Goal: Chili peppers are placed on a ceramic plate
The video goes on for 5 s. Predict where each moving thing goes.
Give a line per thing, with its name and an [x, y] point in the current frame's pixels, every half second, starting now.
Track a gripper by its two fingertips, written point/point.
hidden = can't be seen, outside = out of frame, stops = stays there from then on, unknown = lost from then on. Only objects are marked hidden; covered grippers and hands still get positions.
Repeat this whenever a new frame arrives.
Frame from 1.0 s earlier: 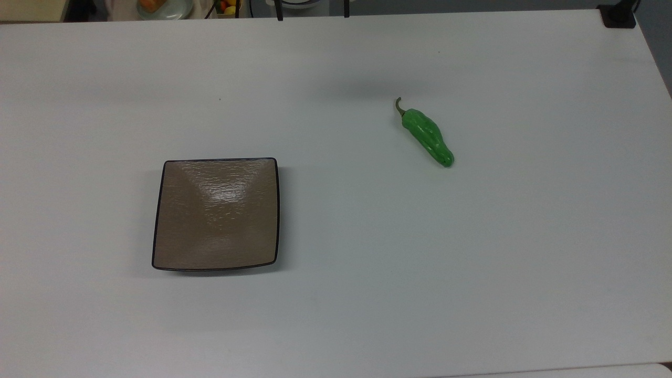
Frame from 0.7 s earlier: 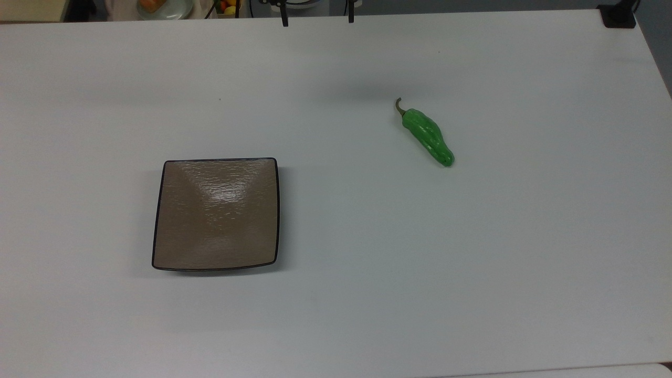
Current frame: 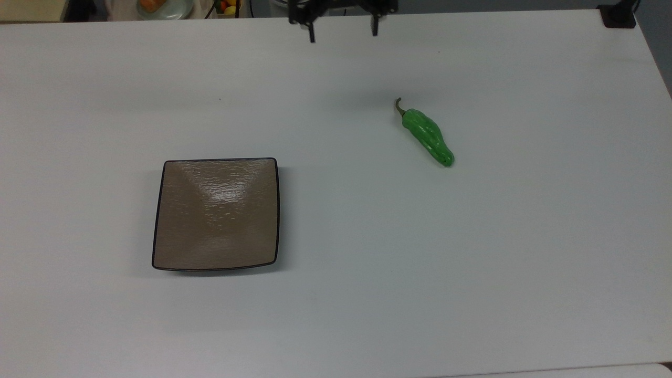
green chili pepper: [426, 134] [426, 134] [426, 134] [426, 134] [426, 134] [425, 136] [424, 136] [413, 122] [361, 108] [289, 106] [218, 163]
gripper: [314, 38]/[371, 32] [346, 72]/[395, 62] [382, 110]/[426, 95] [401, 127]/[442, 112] [408, 138]/[446, 124] [403, 140]/[430, 130] [409, 139]/[425, 133] [397, 123]/[415, 118] [355, 95]/[378, 91] [276, 102]/[299, 100] [209, 160]/[232, 160]

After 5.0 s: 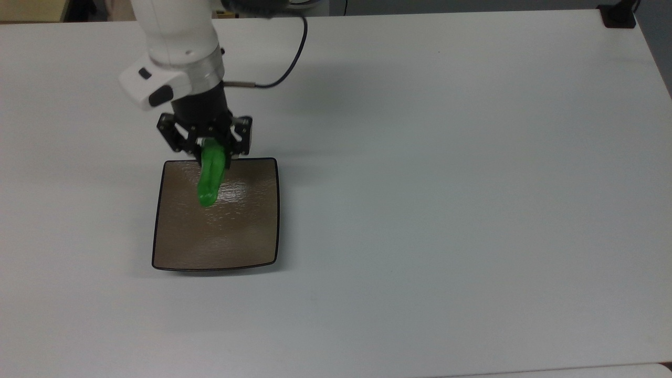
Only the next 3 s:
green chili pepper: [213, 167] [205, 209] [204, 225] stops
gripper: [207, 163]/[230, 164] [198, 210]/[219, 212] [198, 226]/[222, 228] [180, 220]/[230, 223] [178, 123]/[234, 128] [218, 17]/[277, 18] [263, 24]/[322, 20]

